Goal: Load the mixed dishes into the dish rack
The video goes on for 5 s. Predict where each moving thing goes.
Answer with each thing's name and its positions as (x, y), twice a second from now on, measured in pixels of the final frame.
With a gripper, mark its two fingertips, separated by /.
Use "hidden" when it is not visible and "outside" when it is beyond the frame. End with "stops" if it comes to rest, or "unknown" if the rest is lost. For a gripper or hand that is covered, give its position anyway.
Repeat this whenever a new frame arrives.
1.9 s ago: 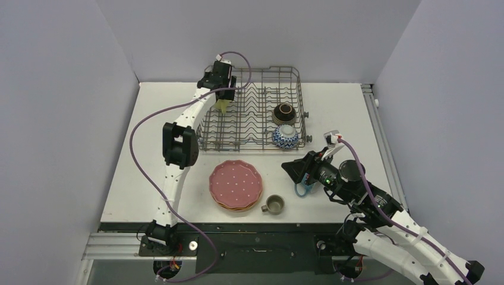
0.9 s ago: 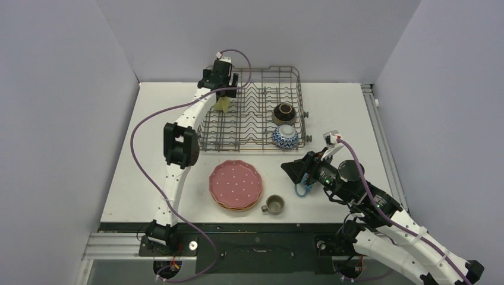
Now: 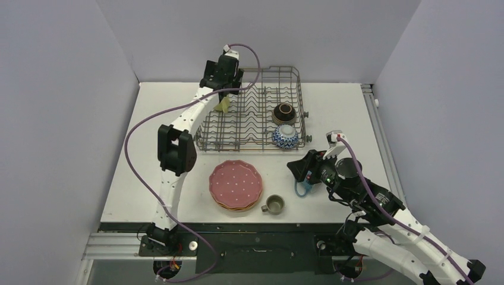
blue mug: (304, 177) (304, 177) (304, 177) (304, 177) (304, 177) (305, 176) (307, 173) (308, 170) (299, 161) (283, 148) (266, 138)
robot's left gripper: (210, 81)/(230, 86) (222, 88)/(244, 92) (233, 114)/(254, 117) (234, 134)/(254, 137) (229, 146)/(247, 151) (228, 154)/(246, 160) (228, 157)/(245, 164) (232, 161)/(248, 166) (239, 159)/(251, 162) (240, 153)/(248, 152) (239, 146)/(240, 145)
robot's right gripper: (289, 163)/(300, 161) (301, 163)/(314, 164) (308, 166)/(321, 170) (309, 176)/(320, 182) (304, 175)/(313, 182) (305, 176)/(310, 180) (306, 172)/(306, 172) (307, 172)/(307, 173) (304, 156)/(304, 156) (285, 147)/(285, 147) (270, 138)/(270, 139)

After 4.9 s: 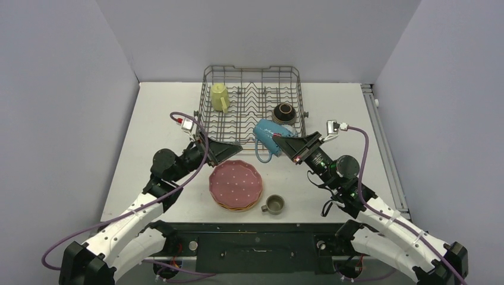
blue mug: (270, 137) (249, 142) (239, 145) (240, 149) (241, 151) (241, 151) (240, 148) (239, 142) (237, 133) (231, 120) (223, 117)
robot's left gripper: (239, 147)/(241, 145) (239, 144)/(237, 143) (240, 144)/(236, 144) (240, 143)/(236, 143) (241, 145)/(238, 145) (240, 144)/(238, 144) (240, 144)/(239, 145) (239, 139)/(239, 139) (232, 125)/(237, 124) (219, 115)/(232, 111) (209, 111)/(224, 105)
robot's right gripper: (275, 137)/(275, 137) (252, 144)/(252, 144) (245, 145)/(245, 145) (245, 149)/(245, 149) (244, 152)/(244, 152) (244, 151)/(244, 151) (249, 149)/(250, 149) (262, 146)/(263, 146) (272, 149)/(274, 148) (278, 153)/(281, 153) (284, 158)/(288, 157)

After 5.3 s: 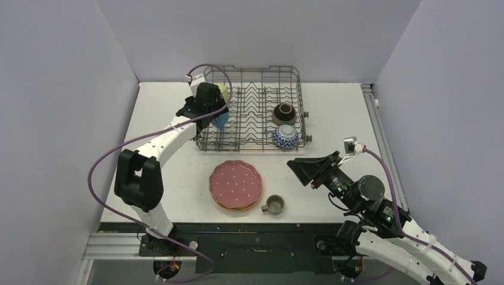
robot's left gripper: (206, 112)/(221, 106) (207, 109)/(222, 102) (207, 112)/(220, 106) (207, 114)/(220, 108) (204, 115)/(222, 108) (202, 109)/(221, 102) (203, 117)/(224, 110) (214, 126)/(236, 123) (221, 148)/(240, 148) (224, 165)/(241, 167) (226, 169)/(242, 172)
robot's right gripper: (288, 160)/(292, 159) (294, 161)/(299, 160) (295, 162)/(301, 160) (295, 160)/(301, 159) (290, 160)/(299, 158) (292, 158)/(302, 156) (290, 163)/(302, 162) (284, 178)/(294, 176) (279, 191)/(288, 188) (277, 197)/(284, 195) (279, 201)/(282, 200)

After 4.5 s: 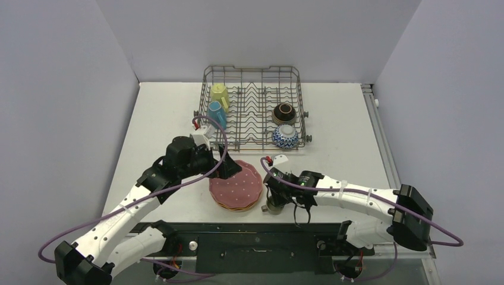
small grey-green cup: (274, 205) (274, 205) (274, 204) (276, 201) (278, 191) (273, 179) (263, 175) (252, 177) (244, 179) (238, 180) (237, 178)
robot's left gripper: (224, 165)/(241, 167) (226, 169)/(242, 172) (227, 171)/(243, 174) (229, 172)/(244, 174) (234, 168)/(245, 170) (237, 167)/(244, 167) (240, 171)/(241, 170) (242, 172)/(239, 170) (241, 174)/(236, 172) (241, 178)/(235, 176) (240, 181)/(234, 180)
robot's right gripper: (277, 198)/(284, 196) (279, 201)/(282, 200) (281, 202)/(281, 202) (284, 200)/(284, 200) (289, 189)/(289, 189) (283, 174)/(283, 174) (270, 168)/(270, 168) (259, 168)/(259, 168) (250, 171)/(250, 171) (244, 170)/(244, 170) (244, 168)/(244, 168)

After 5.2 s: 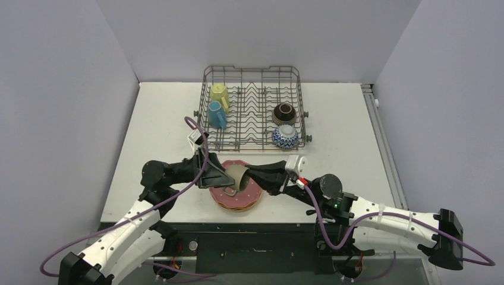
small grey-green cup: (237, 178) (237, 178) (237, 181) (237, 181) (237, 174) (234, 156) (226, 139) (217, 127) (215, 124) (216, 124) (216, 129)
robot's left gripper: (240, 180)/(234, 180) (240, 180)/(235, 179) (243, 179)/(235, 177) (242, 178)/(237, 176) (243, 177)/(239, 175) (237, 156)/(238, 155) (221, 135)/(231, 133) (207, 124)/(220, 121) (207, 117)/(221, 115) (208, 123)/(221, 120) (208, 128)/(221, 126)
robot's right gripper: (244, 168)/(244, 168) (245, 168)/(245, 168) (244, 172)/(244, 172) (244, 171)/(244, 171) (249, 173)/(252, 167) (265, 171)/(270, 163) (272, 172)/(278, 165) (275, 175)/(280, 168) (278, 178)/(283, 171) (279, 180)/(284, 174) (276, 181)/(281, 175)

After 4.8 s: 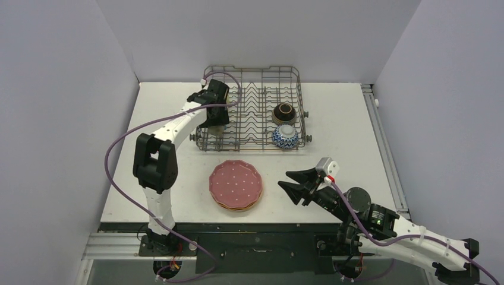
small grey-green cup: (216, 127) (216, 134) (214, 137) stops
robot's left gripper: (208, 126)/(221, 124) (209, 132)/(221, 131) (208, 137)/(220, 135) (206, 137)/(221, 135) (204, 137)/(223, 135) (205, 131)/(224, 128) (211, 124)/(232, 122) (213, 129)/(236, 128) (207, 155)/(230, 154) (209, 172)/(229, 168) (210, 174)/(229, 169)
robot's right gripper: (278, 180)/(283, 174) (274, 182)/(279, 176) (272, 183)/(277, 177) (270, 183)/(275, 177) (271, 183)/(276, 177) (274, 180)/(279, 175) (284, 168)/(294, 163) (291, 159)/(302, 155) (281, 166)/(293, 161) (273, 171)/(286, 167) (268, 174)/(280, 169)

